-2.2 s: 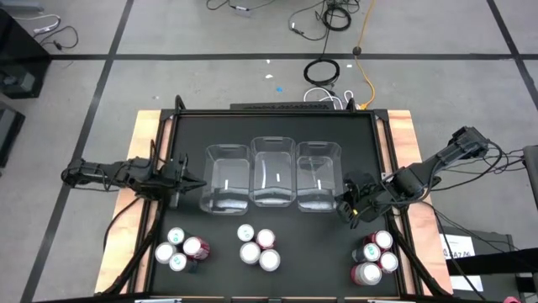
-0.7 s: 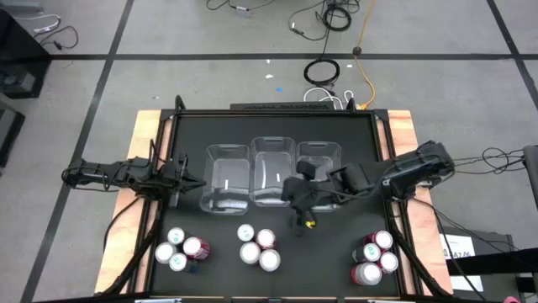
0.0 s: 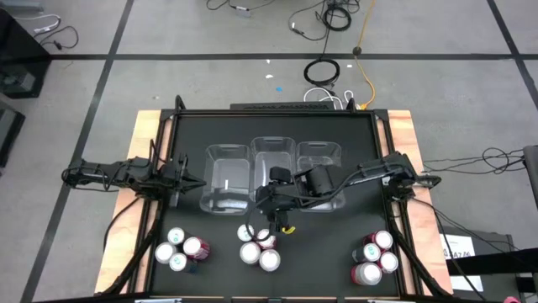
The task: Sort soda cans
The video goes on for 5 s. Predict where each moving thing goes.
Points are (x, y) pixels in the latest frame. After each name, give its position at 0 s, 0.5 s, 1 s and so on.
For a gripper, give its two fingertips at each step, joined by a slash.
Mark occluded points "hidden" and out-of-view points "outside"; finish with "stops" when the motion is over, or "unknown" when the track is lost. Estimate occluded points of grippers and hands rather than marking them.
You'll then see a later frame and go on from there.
dark red soda can: (266, 240) (266, 240) (266, 240) (266, 240) (266, 240) (266, 240) (266, 240) (267, 239) (268, 235) hidden (299, 174)
robot's right gripper: (264, 213)/(265, 200) (271, 219)/(272, 206) (272, 235)/(271, 220) (271, 247)/(268, 224) (263, 248)/(260, 223) (263, 245)/(264, 221) (265, 244)/(266, 221) (264, 240)/(265, 223) (272, 233)/(273, 214) (288, 196)/(296, 178) (298, 169)/(310, 155)

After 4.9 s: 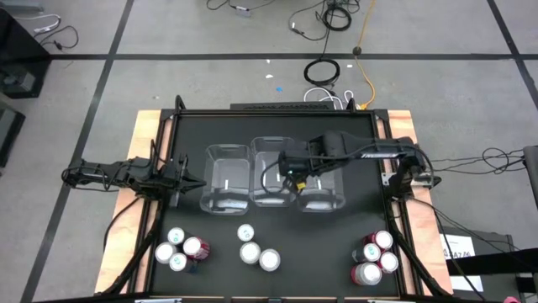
dark red soda can: (296, 176) (310, 166) (317, 164) (320, 164) (320, 163) stops
robot's right gripper: (295, 174)/(306, 159) (305, 161)/(321, 153) (314, 158)/(329, 152) (315, 160)/(330, 154) (319, 157)/(333, 152) (317, 158)/(333, 153) (315, 157)/(332, 151) (327, 162)/(346, 156) (327, 184)/(346, 180) (329, 193)/(348, 189) (332, 192)/(352, 189)

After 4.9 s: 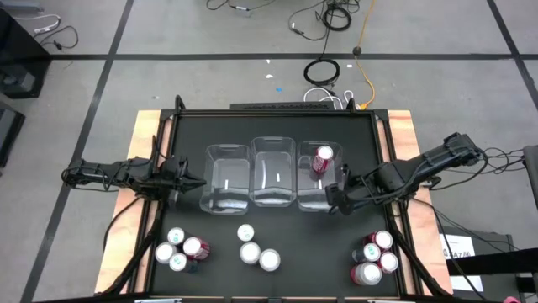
robot's left gripper: (206, 183)/(206, 183) (206, 181)/(206, 181) (206, 180)/(206, 181) (207, 173)/(206, 183) (205, 169)/(205, 180) (195, 162)/(201, 172) (191, 175)/(200, 179) (186, 206)/(196, 210) (172, 214)/(183, 219) (176, 214)/(187, 219) (173, 209)/(190, 218)
robot's right gripper: (332, 193)/(351, 189) (331, 189)/(351, 187) (331, 189)/(351, 188) (330, 189)/(349, 188) (329, 190)/(349, 188) (329, 188)/(348, 184) (330, 191)/(347, 181) (331, 192)/(347, 179) stops

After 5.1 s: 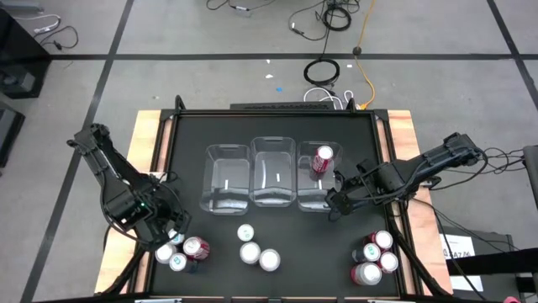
slim dark blue can: (180, 237) (180, 237) (180, 237) (180, 237) (180, 237) (180, 237) (181, 237) (179, 234) (179, 215) (188, 187) (200, 169)
robot's left gripper: (172, 209)/(191, 219) (172, 215)/(190, 223) (169, 220)/(189, 230) (169, 227)/(189, 236) (165, 232)/(186, 240) (168, 230)/(187, 238) (172, 231)/(185, 236) (169, 230)/(182, 236) (163, 206)/(176, 211) (172, 175)/(182, 181) (200, 156)/(209, 164)
robot's right gripper: (328, 191)/(344, 177) (328, 191)/(344, 177) (328, 191)/(343, 177) (328, 191)/(343, 177) (328, 191)/(343, 177) (328, 191)/(343, 177) (328, 191)/(343, 177) (328, 191)/(343, 177) (324, 189)/(340, 176) (324, 186)/(340, 175) (321, 181)/(339, 171)

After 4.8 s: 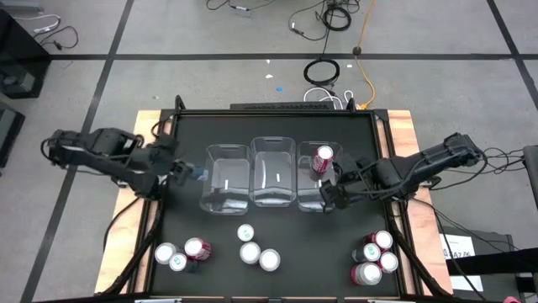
slim dark blue can: (194, 172) (208, 164) (218, 163) stops
robot's left gripper: (183, 163)/(193, 170) (211, 151)/(219, 162) (216, 151)/(222, 162) (217, 153)/(222, 163) (217, 150)/(223, 161) (215, 150)/(222, 162) (214, 147)/(221, 159) (217, 143)/(225, 154) (215, 135)/(223, 147) (194, 154)/(204, 164) (185, 168)/(196, 178)

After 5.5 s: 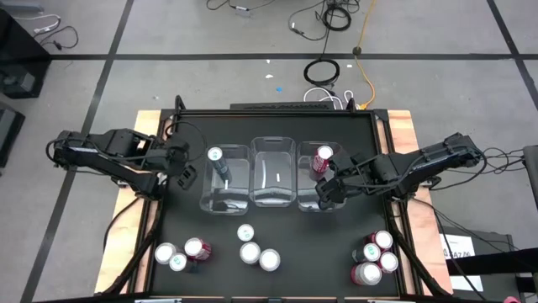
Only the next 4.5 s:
robot's left gripper: (184, 156)/(198, 172) (194, 150)/(209, 163) (196, 167)/(210, 177) (196, 199)/(208, 213) (196, 228)/(209, 246) (197, 232)/(209, 250) (193, 238)/(203, 257) (179, 249)/(185, 272) (176, 253)/(181, 277) (178, 254)/(183, 277)
robot's right gripper: (317, 181)/(333, 169) (315, 181)/(331, 170) (315, 181)/(331, 170) (316, 185)/(331, 172) (316, 186)/(331, 173) (316, 187)/(331, 174) (317, 190)/(332, 177) (314, 197)/(330, 188) (307, 204)/(323, 196) (307, 204)/(323, 196)

